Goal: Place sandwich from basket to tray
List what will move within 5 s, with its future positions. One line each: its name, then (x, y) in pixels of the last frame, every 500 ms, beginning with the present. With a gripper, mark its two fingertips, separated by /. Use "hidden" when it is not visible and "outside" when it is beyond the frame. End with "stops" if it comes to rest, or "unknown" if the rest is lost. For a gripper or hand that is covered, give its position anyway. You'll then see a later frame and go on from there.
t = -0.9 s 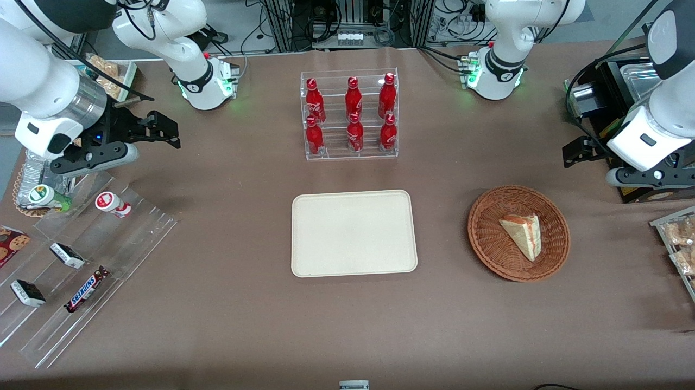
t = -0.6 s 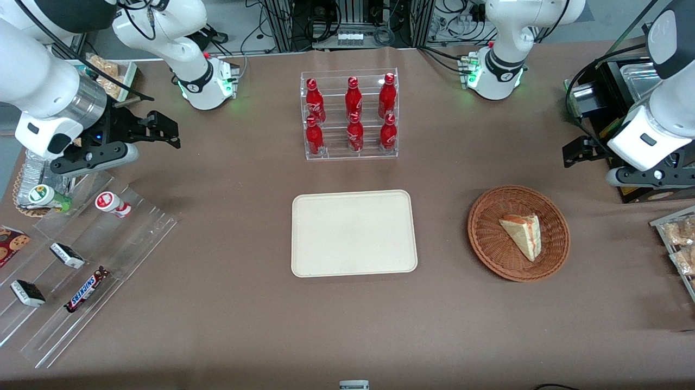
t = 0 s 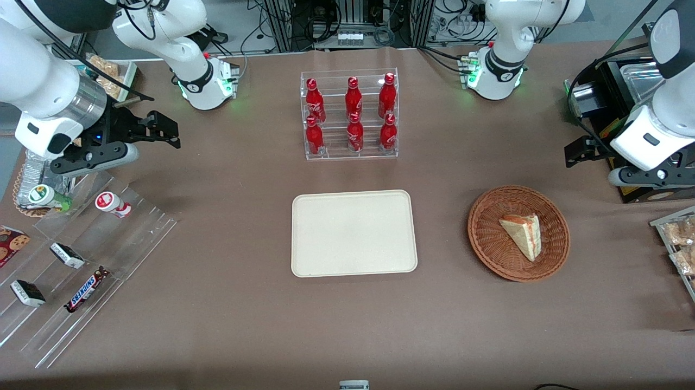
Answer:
triangular sandwich: (523, 235) (523, 235) (523, 235) (523, 235) (522, 235) (486, 240) (410, 245) (359, 231) stops
gripper: (569, 164)/(613, 164) (552, 189)/(590, 189) (534, 212)/(563, 202) (527, 234)/(545, 214) (524, 234)/(532, 223) (495, 235)/(501, 231) (407, 232)/(412, 230) (358, 223)/(363, 222) (350, 226)/(363, 223) (359, 213)/(392, 200) (446, 208)/(481, 199)

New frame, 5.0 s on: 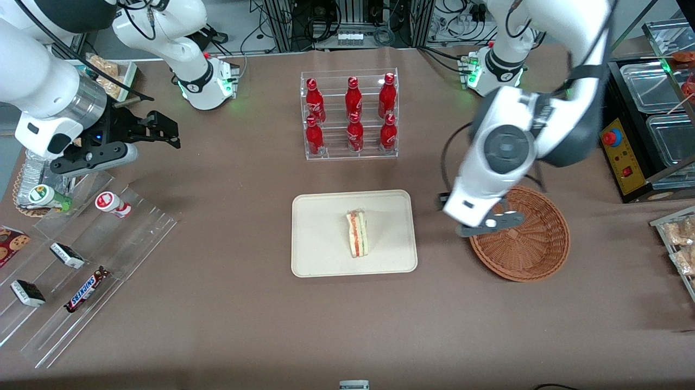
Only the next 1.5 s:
gripper: (446, 208)/(481, 199) (538, 180)/(578, 178) (586, 151)/(632, 155) (589, 146)/(636, 152)

